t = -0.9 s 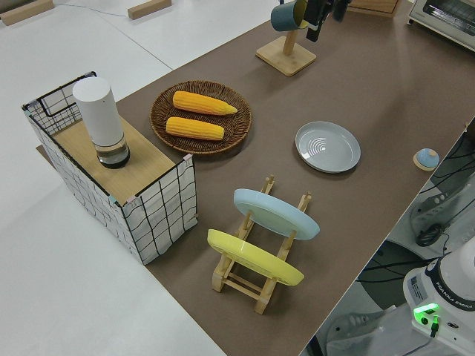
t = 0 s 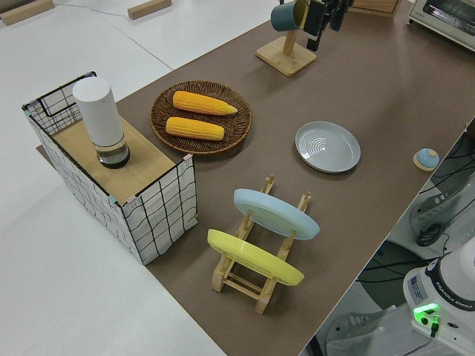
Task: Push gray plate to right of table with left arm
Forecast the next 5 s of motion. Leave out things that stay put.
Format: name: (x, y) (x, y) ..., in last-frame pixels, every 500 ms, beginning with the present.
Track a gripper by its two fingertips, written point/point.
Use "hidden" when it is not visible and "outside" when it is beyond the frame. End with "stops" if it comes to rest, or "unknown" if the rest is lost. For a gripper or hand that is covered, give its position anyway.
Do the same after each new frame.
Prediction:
gray plate: (328, 147) (328, 147) (328, 147) (328, 147) (328, 147) (328, 147) (329, 145) (329, 142) (342, 127) (361, 105) (377, 89)
black robot gripper: (312, 50)/(335, 30) (309, 84)/(331, 63) (306, 119)/(327, 97) (306, 148)/(325, 125) (306, 166)/(324, 142) (305, 172)/(323, 149) (308, 167)/(323, 148) (311, 163)/(324, 147) (326, 146)/(336, 133) (347, 122)/(353, 113) (366, 106)/(371, 98)

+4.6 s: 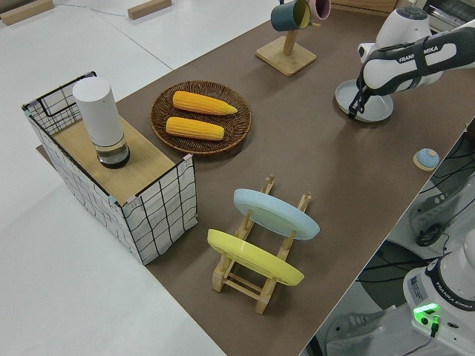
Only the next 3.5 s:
gray plate: (364, 101) (380, 86) (396, 72) stops
black robot gripper: (351, 117)/(357, 109) (369, 103)/(374, 96) (387, 88)/(392, 82) (381, 87)/(386, 81) (374, 83)/(380, 76) (359, 69)/(372, 52) (335, 63)/(353, 45) (312, 58)/(334, 39)

